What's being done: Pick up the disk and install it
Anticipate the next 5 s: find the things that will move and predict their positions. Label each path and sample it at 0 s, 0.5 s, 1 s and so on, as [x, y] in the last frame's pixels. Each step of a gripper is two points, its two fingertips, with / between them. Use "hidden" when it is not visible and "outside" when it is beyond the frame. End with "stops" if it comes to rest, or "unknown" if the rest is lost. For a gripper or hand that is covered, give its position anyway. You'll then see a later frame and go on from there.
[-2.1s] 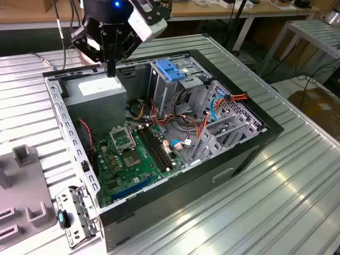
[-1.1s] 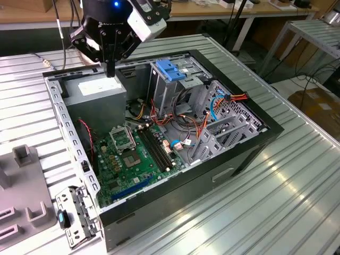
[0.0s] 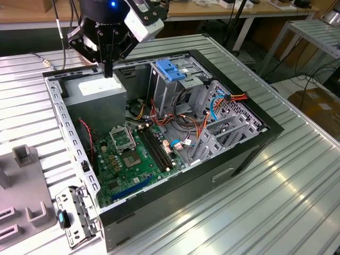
gripper: [111, 77]/[109, 77] [110, 77]/[108, 77] [110, 77]/[107, 77] [109, 77]/[107, 78] [109, 77]/[106, 78] [108, 77]/[106, 78] [108, 77]/[105, 78] [107, 78]/[104, 78] stops

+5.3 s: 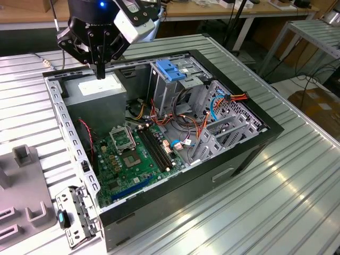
gripper: [104, 78]/[101, 79] [103, 78]/[100, 79] [102, 79]/[100, 79] [101, 79]/[99, 79] [100, 79]/[98, 79] [100, 79]/[97, 80] [99, 79]/[97, 80] [99, 79]/[96, 80] stops

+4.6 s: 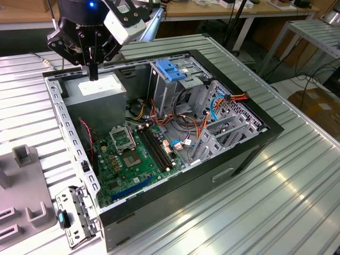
gripper: [97, 80]/[94, 80] [96, 80]/[94, 80] [96, 80]/[93, 80] [95, 80]/[92, 81] [94, 80]/[92, 81] [93, 80]/[91, 81] [93, 81]/[90, 81] [92, 81]/[90, 81] stops

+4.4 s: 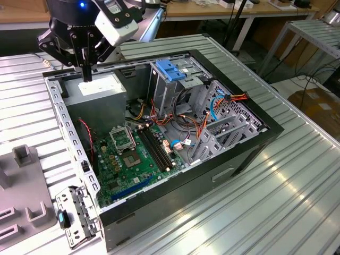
gripper: [91, 81]/[88, 81] [90, 81]/[87, 82] [87, 81]/[85, 81] [82, 81]/[79, 82] [81, 81]/[79, 82] [80, 82]/[77, 82] [79, 82]/[76, 82] [78, 82]/[75, 83] [76, 82]/[74, 83] [74, 83]/[71, 83] [72, 83]/[69, 84]

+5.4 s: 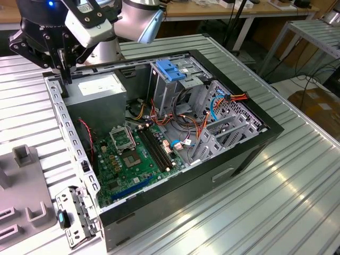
gripper: [71, 84]/[68, 84] [69, 84]/[66, 84] [66, 85]/[63, 85] [61, 85]/[58, 85] [52, 84]/[49, 85] [47, 85]/[44, 85] [45, 85]/[41, 86] [43, 86]/[40, 86] [39, 87]/[36, 87] [35, 87]/[31, 88] [31, 88]/[27, 89]

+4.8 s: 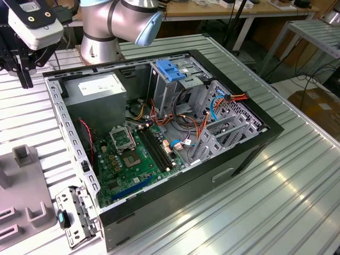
gripper: [32, 88]/[29, 88] [28, 89]/[25, 89] [23, 90]/[20, 90] [19, 91]/[16, 91] [15, 92]/[12, 92] [10, 93]/[6, 93] [5, 94]/[2, 94] [1, 95]/outside outside outside outside

